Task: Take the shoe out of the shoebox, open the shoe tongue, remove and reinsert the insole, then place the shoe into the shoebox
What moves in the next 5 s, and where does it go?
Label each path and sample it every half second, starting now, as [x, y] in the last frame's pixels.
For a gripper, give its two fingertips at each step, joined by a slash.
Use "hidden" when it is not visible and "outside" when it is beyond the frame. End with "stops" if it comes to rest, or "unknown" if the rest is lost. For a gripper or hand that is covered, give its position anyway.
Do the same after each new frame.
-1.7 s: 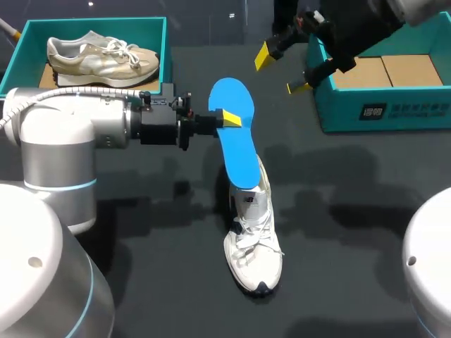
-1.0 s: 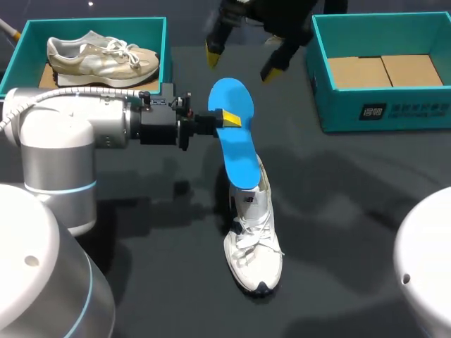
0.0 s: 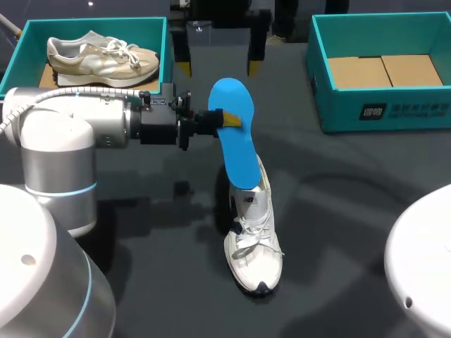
blue and black insole: [235, 132] [235, 132] [235, 132] [235, 132] [235, 132] [235, 132] [235, 132] [234, 127] [233, 121] [224, 100] [220, 80]
robot's left gripper: [240, 125]/[240, 123] [240, 125]/[241, 123] [240, 125]/[241, 123] [240, 125]/[240, 123] [240, 125]/[240, 123] [240, 125]/[240, 123] [240, 125]/[240, 123] [240, 125]/[240, 123] [241, 124]/[241, 122] [231, 99]/[232, 98] [226, 91]/[227, 91]
robot's right gripper: [190, 76]/[243, 74] [187, 72]/[240, 70] [208, 65]/[261, 69] [236, 69]/[285, 80] [252, 77]/[295, 95] [261, 84]/[295, 109] [272, 93]/[294, 121] [281, 99]/[290, 130] [280, 102]/[285, 133] [280, 103]/[282, 134] [280, 104]/[281, 136]

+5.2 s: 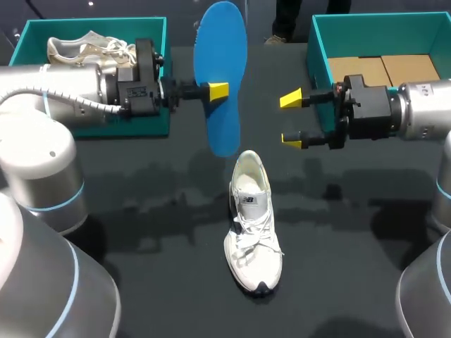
blue and black insole: [221, 75] [219, 67] [218, 75] [210, 91] [212, 105] [216, 108] [230, 109] [242, 106] [248, 108] [249, 108] [252, 113]
robot's left gripper: [228, 88]/[228, 89] [222, 83]/[222, 85] [222, 84]/[222, 87] [215, 92]/[215, 95] [218, 101]/[218, 104] [220, 101]/[220, 103] [236, 101]/[236, 103] [248, 98]/[247, 100] [252, 101]/[252, 103] [253, 101]/[253, 102] [252, 97]/[250, 108]
robot's right gripper: [279, 104]/[281, 135] [279, 104]/[281, 135] [279, 104]/[281, 135] [279, 104]/[281, 136] [279, 104]/[281, 135] [279, 104]/[281, 135] [266, 104]/[269, 133] [250, 105]/[253, 130] [248, 112]/[249, 124] [249, 114]/[250, 122] [252, 119]/[252, 121]

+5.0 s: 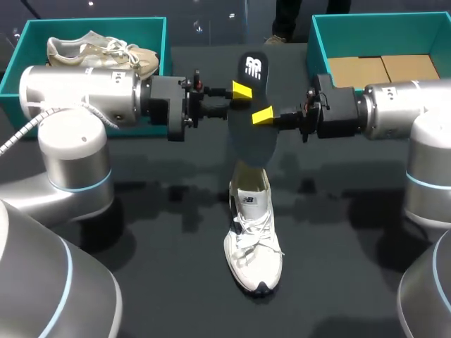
blue and black insole: [252, 113] [266, 115] [269, 112] [272, 109] [274, 106] [276, 101] [270, 101] [262, 102] [256, 105] [253, 109] [251, 113]
robot's left gripper: [252, 97]/[250, 108] [218, 89]/[215, 125] [217, 96]/[212, 134] [209, 103]/[201, 145] [207, 113]/[197, 155] [194, 129]/[187, 170] [196, 135]/[189, 175] [204, 144]/[199, 181] [209, 151]/[205, 187] [218, 160]/[214, 194] [221, 166]/[216, 199]
robot's right gripper: [252, 119]/[252, 121] [265, 122]/[265, 124] [268, 117]/[268, 118] [273, 119]/[273, 120] [274, 119]/[274, 120] [277, 119]/[277, 119] [273, 121]/[273, 121] [260, 123]/[260, 123] [257, 126]/[257, 126] [252, 132]/[252, 131] [250, 135]/[250, 135]

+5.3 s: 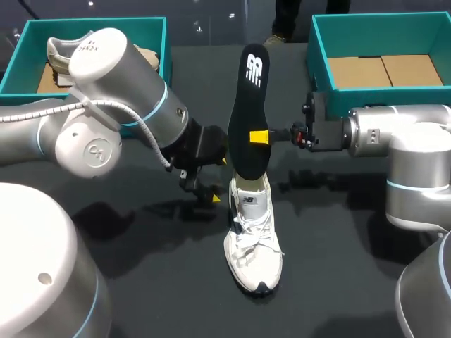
blue and black insole: [250, 115] [252, 115] [253, 116] [253, 117] [252, 121] [251, 127] [250, 134] [249, 144] [249, 154] [249, 157] [249, 160]
robot's right gripper: [249, 137]/[249, 136] [250, 137]/[250, 136] [252, 137]/[251, 137] [252, 140]/[252, 139] [250, 140]/[250, 139] [249, 147]/[249, 146] [249, 157]/[248, 156] [250, 166]/[250, 166] [249, 178]/[249, 178] [250, 186]/[249, 185] [249, 184]/[248, 182]

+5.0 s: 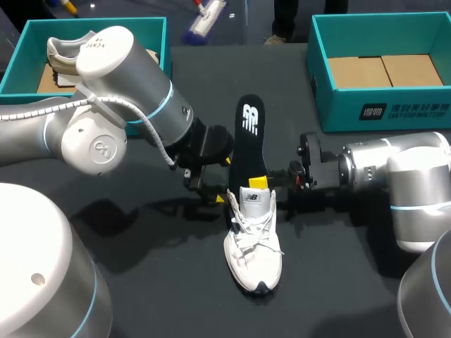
blue and black insole: [249, 160] [249, 159] [250, 160] [251, 165] [252, 182] [252, 188] [252, 189] [252, 196] [252, 205] [253, 216] [253, 220]
robot's right gripper: [249, 184]/[248, 182] [246, 180]/[245, 177] [242, 166]/[241, 162] [242, 161]/[241, 161] [243, 184]/[244, 183] [241, 181]/[241, 178] [243, 164]/[243, 163] [241, 184]/[241, 183] [241, 175]/[242, 172] [246, 172]/[246, 172] [243, 180]/[244, 178]

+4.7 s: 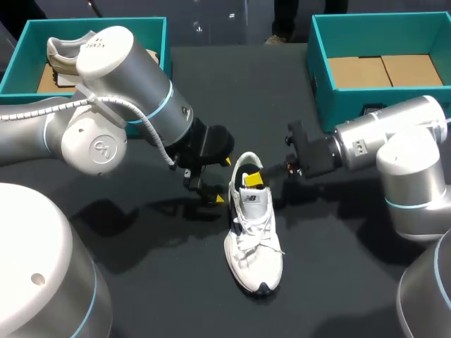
robot's left gripper: [226, 168]/[220, 201] [226, 168]/[220, 201] [226, 168]/[220, 201] [229, 164]/[222, 197] [215, 152]/[205, 185] [195, 138]/[178, 170] [171, 119]/[146, 148] [164, 110]/[138, 138] [159, 102]/[130, 129] [150, 88]/[118, 111] [150, 88]/[118, 111]
robot's right gripper: [245, 182]/[245, 182] [243, 174]/[244, 171] [246, 178]/[246, 178] [246, 177]/[248, 173] [260, 172]/[263, 169] [281, 167]/[286, 166] [303, 155]/[310, 156] [296, 138]/[296, 138] [281, 142]/[281, 142] [256, 146]/[256, 146] [250, 165]/[250, 165]

